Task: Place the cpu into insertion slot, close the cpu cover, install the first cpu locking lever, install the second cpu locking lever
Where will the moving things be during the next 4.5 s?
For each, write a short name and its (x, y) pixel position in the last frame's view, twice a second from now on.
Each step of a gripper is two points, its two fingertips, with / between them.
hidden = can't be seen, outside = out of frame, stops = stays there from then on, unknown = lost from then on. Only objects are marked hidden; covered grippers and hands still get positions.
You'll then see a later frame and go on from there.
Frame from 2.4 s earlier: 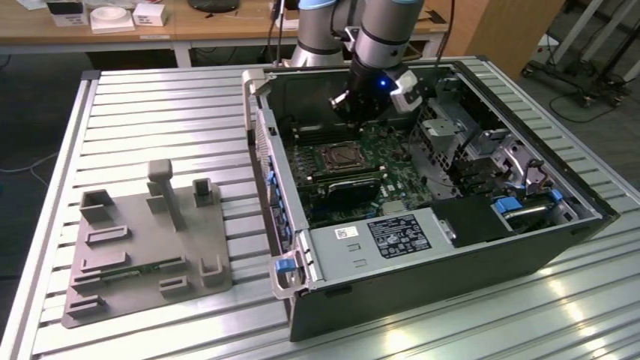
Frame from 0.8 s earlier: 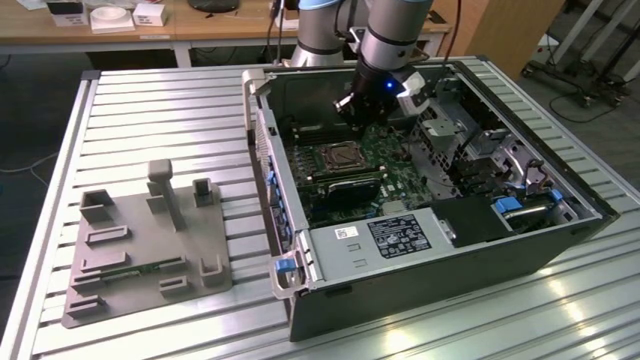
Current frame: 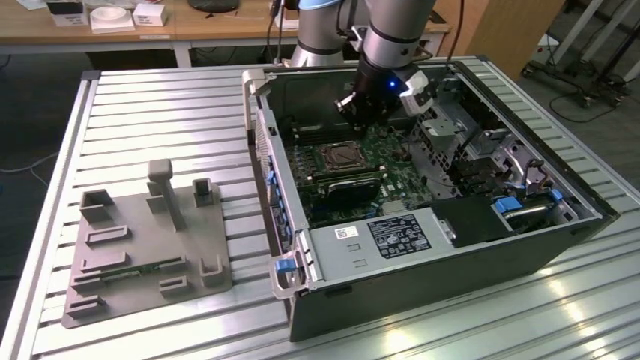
gripper: (359, 138)/(359, 138) (360, 141)/(360, 141) (362, 144)/(362, 144) (363, 146)/(363, 146) (365, 149)/(364, 149) (363, 150)/(362, 150) (359, 153)/(359, 153) (352, 154)/(351, 154) (347, 155)/(347, 155) (346, 156)/(346, 156)

